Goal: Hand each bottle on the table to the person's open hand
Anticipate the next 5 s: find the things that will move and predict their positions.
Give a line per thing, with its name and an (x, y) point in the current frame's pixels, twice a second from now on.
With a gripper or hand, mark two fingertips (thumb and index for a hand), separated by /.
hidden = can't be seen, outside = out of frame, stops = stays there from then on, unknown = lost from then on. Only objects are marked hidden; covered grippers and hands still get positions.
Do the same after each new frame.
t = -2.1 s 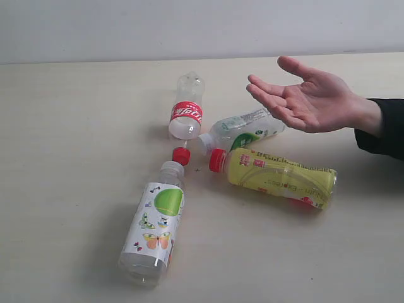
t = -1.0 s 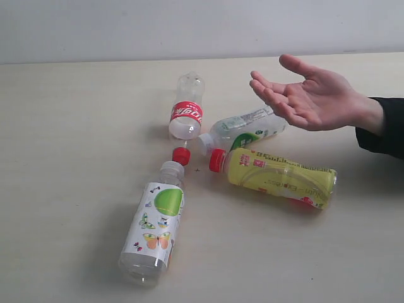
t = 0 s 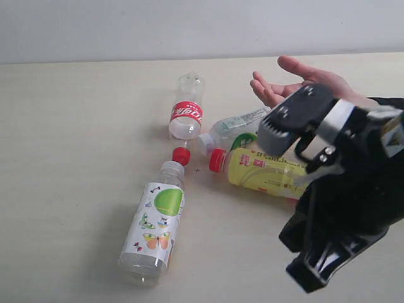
robot's right gripper: (288, 241)/(288, 241) (274, 239)/(274, 238) (245, 218)/(246, 212) (266, 218)/(268, 211) (283, 224)/(286, 217) (295, 211)/(302, 185) (276, 239)/(291, 188) (280, 229)/(290, 175) (279, 218)/(288, 164) (278, 212)/(289, 159) (271, 218)/(284, 165)

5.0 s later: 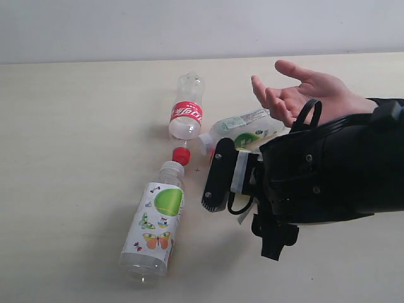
robot's right gripper: (271, 218)/(284, 165) (270, 215)/(281, 162) (269, 215)/(282, 162) (270, 220)/(283, 168) (268, 214)/(280, 163) (266, 210)/(276, 161) (264, 203)/(276, 154) (261, 204)/(273, 156) (265, 199)/(277, 151) (264, 201)/(277, 153) (267, 194)/(277, 158)

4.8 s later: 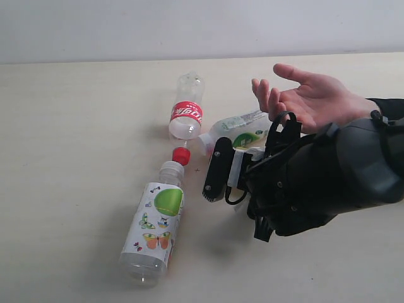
yellow bottle with red cap: (275, 175) (275, 175) (275, 175) (275, 175) (277, 173) hidden hidden (291, 171) (295, 171) stops
white bottle with green label: (244, 130) (244, 130) (244, 130) (244, 130) (243, 128) (239, 122) (235, 117) (239, 121) stops
clear cola bottle with red label: (187, 114) (187, 114) (187, 114) (187, 114) (186, 114) (181, 114) (176, 114) (180, 114) stops
robot's right gripper: (264, 200)/(278, 154) (267, 195)/(277, 158) (267, 195)/(277, 158) (268, 195)/(279, 159) (271, 195)/(282, 158) (280, 168)/(280, 168) (285, 164)/(286, 163) (292, 189)/(300, 146) (298, 196)/(308, 149) (303, 193)/(311, 147) (309, 193)/(314, 148)

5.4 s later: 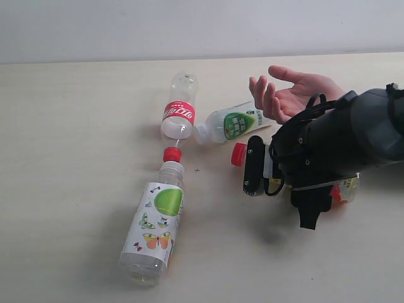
yellow bottle with red cap: (297, 172) (314, 181) (338, 194) (382, 120) (341, 84) (312, 95) (303, 112) (303, 111) (317, 88) hidden hidden
person's hand: (270, 69)/(251, 78) (270, 69)/(251, 78) (270, 69)/(251, 79) (270, 72)/(246, 81) (274, 67)/(242, 81) (277, 70)/(242, 87) (279, 72)/(244, 90) (282, 69)/(247, 87) (300, 35)/(268, 56) outside outside
robot's right gripper: (310, 195)/(313, 154) (312, 188)/(318, 150) (352, 224)/(365, 179) (397, 167)/outside (327, 87)/(374, 68) (289, 133)/(325, 117) (287, 136)/(323, 120) (285, 138)/(332, 115) (339, 24)/(344, 22) outside outside

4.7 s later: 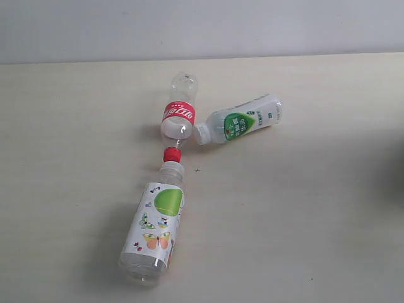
person's hand: outside outside outside outside outside outside (335, 24)/(296, 30) (287, 65)/(244, 84) (283, 72)/(238, 98) (281, 75)/(239, 101) (275, 86)/(242, 104)
robot's right gripper: outside outside outside outside outside outside outside outside outside outside (265, 39)/(266, 38)

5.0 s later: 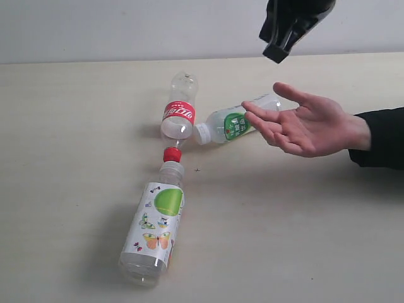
white bottle with green label: (240, 121) (240, 121) (240, 121) (240, 121) (240, 121) (240, 121) (243, 122) (245, 122) (243, 115) (241, 96) (249, 76)
person's hand: (275, 86)/(242, 104) (279, 81)/(244, 108) (280, 80)/(245, 109) (280, 80)/(245, 109) (280, 81)/(244, 110) (280, 83)/(244, 110) (279, 85)/(244, 110) (278, 87)/(244, 112) (278, 86)/(244, 113) (279, 84)/(244, 114) (279, 84)/(244, 116)
robot's right gripper: (265, 39)/(266, 38) (205, 87)/(211, 57) (205, 116)/(203, 78) (211, 131)/(203, 95) (208, 141)/(199, 108) (209, 151)/(198, 119) (210, 148)/(201, 117) (209, 143)/(203, 121) (210, 134)/(203, 112) (214, 115)/(207, 92) (217, 92)/(209, 67)

